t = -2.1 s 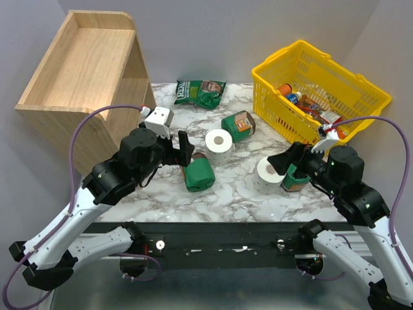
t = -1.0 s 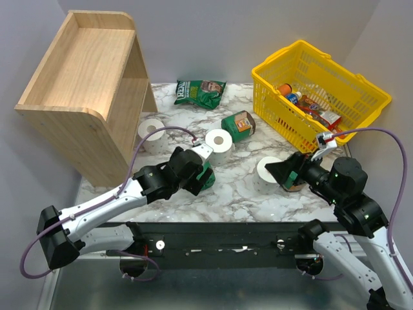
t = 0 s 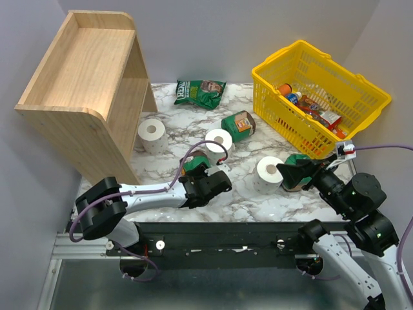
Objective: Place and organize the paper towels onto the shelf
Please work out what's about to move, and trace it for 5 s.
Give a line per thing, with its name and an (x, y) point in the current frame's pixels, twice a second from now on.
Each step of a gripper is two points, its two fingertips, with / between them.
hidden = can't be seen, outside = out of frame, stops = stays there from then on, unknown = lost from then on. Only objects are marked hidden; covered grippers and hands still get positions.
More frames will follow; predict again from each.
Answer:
green wrapped paper roll: (196, 168) (198, 172) (198, 176) (196, 174) hidden (192, 165) (192, 165) hidden hidden (116, 52) (92, 40)
robot's left gripper: (189, 174)/(196, 181) (193, 165)/(202, 168) (181, 177)/(200, 180) (188, 150)/(209, 159) (188, 158)/(207, 170) (187, 154)/(203, 165) (191, 159)/(199, 165) (200, 126)/(207, 131) (168, 72)/(178, 76) (126, 51)/(137, 54) (103, 39)/(115, 42)

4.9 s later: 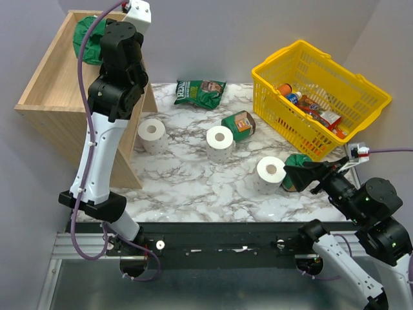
green wrapped paper roll: (92, 42) (91, 30) (89, 26) (94, 25) (92, 23) (89, 21) (91, 23) stops
robot's left gripper: (104, 41)/(115, 43) (99, 26)/(114, 29) (89, 15)/(120, 20) (79, 39)/(99, 38) (88, 49)/(105, 47) (94, 46)/(110, 45) (95, 42)/(117, 41) (119, 71)/(142, 73) (162, 124)/(181, 130) stops
robot's right gripper: (286, 165)/(303, 162) (283, 161)/(301, 158) (281, 159)/(300, 156) (280, 165)/(296, 160) (281, 167)/(293, 161) (276, 163)/(288, 158) (275, 163)/(289, 161) (279, 160)/(297, 167) (285, 159)/(304, 165) (282, 153)/(304, 158) (282, 160)/(299, 164)

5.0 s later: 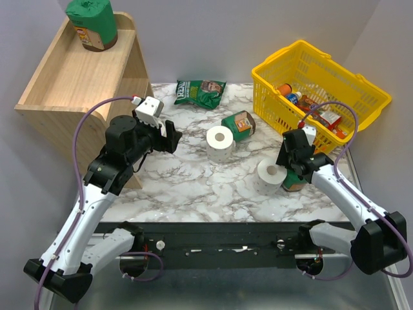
green wrapped paper roll: (296, 172) (296, 172) (296, 172) (297, 163) (263, 143) (223, 176) (222, 180) stops
robot's left gripper: (163, 125)/(182, 133) (162, 125)/(182, 133) (161, 127)/(181, 134) (158, 128)/(179, 136) (149, 124)/(172, 132) (143, 135)/(166, 142) (137, 131)/(161, 140) (182, 137)/(200, 150) (224, 166)/(236, 185) (227, 173)/(236, 188) (224, 179)/(233, 193)
robot's right gripper: (282, 160)/(299, 164) (283, 159)/(299, 164) (288, 161)/(299, 164) (289, 155)/(299, 156) (262, 142)/(271, 139) (219, 176)/(226, 171) (214, 176)/(231, 165) (254, 169)/(272, 160) (272, 172)/(290, 166) (281, 170)/(299, 165) (281, 169)/(299, 164)

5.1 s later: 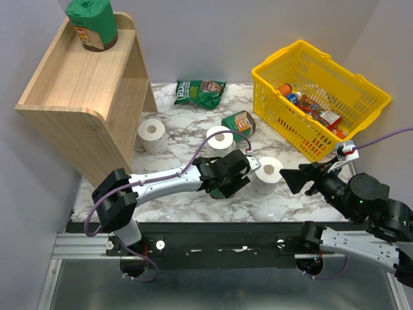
green wrapped paper roll: (222, 180) (219, 149) (147, 67) (92, 52) (88, 50) (85, 49) (83, 48) stops
robot's left gripper: (224, 179)/(232, 191) (223, 152)/(228, 158) (162, 70)/(173, 74) (107, 50)/(119, 52) (103, 48)/(115, 51) (91, 43)/(116, 50) (106, 41)/(133, 49) (105, 53)/(127, 59) (109, 53)/(132, 59) (147, 66)/(172, 75) (208, 103)/(226, 105)
robot's right gripper: (281, 169)/(299, 164) (282, 169)/(300, 165) (283, 169)/(300, 164) (289, 169)/(306, 164) (287, 166)/(305, 161) (292, 164)/(310, 159) (290, 164)/(308, 158) (287, 164)/(306, 158) (280, 162)/(298, 155) (254, 149)/(276, 143) (272, 160)/(290, 155)

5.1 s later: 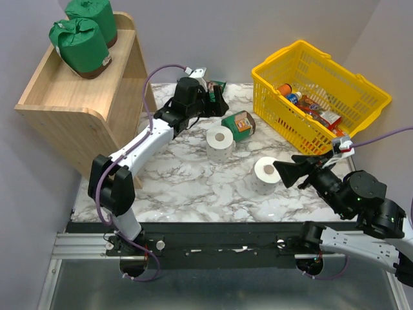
green wrapped paper roll: (239, 126) (239, 126) (239, 126) (241, 126) (246, 128) (246, 126) (246, 123) (249, 124) (252, 123) (252, 125) (246, 119)
robot's left gripper: (210, 107)/(228, 107) (218, 117)/(234, 116) (220, 126)/(237, 124) (224, 124)/(240, 121) (233, 119)/(241, 117) (232, 123)/(245, 122) (233, 122)/(246, 120) (237, 122)/(248, 120) (242, 120)/(248, 119) (244, 120)/(248, 119) (241, 108)/(245, 108)
robot's right gripper: (275, 161)/(292, 155) (273, 165)/(290, 158) (270, 166)/(287, 159) (270, 166)/(287, 158) (271, 166)/(288, 158) (272, 166)/(289, 158) (275, 166)/(292, 158) (277, 165)/(294, 157) (277, 165)/(295, 157) (279, 165)/(296, 157) (282, 166)/(300, 159)

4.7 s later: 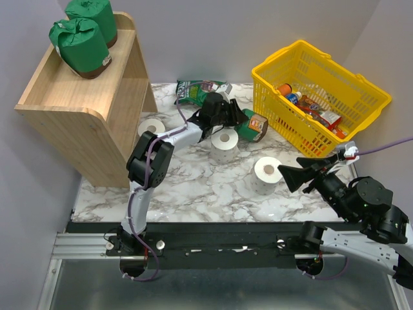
green wrapped paper roll: (251, 125) (243, 114) (207, 95) (145, 76) (107, 69) (100, 70) (100, 72) (104, 72) (112, 83) (186, 151) (196, 114)
robot's left gripper: (243, 118)/(247, 118) (236, 106)/(242, 107) (215, 96)/(221, 99) (145, 64)/(155, 66) (110, 65)/(118, 66) (95, 60)/(98, 60) (104, 62)/(107, 63) (113, 59)/(113, 59) (102, 51)/(102, 51) (119, 55)/(135, 60) (183, 95)/(201, 106)
robot's right gripper: (280, 165)/(297, 157) (288, 166)/(306, 159) (292, 166)/(309, 160) (288, 167)/(305, 160) (283, 168)/(300, 160) (282, 168)/(300, 161) (281, 169)/(298, 161) (276, 168)/(294, 161) (276, 169)/(293, 161) (275, 168)/(292, 161) (270, 171)/(288, 163)

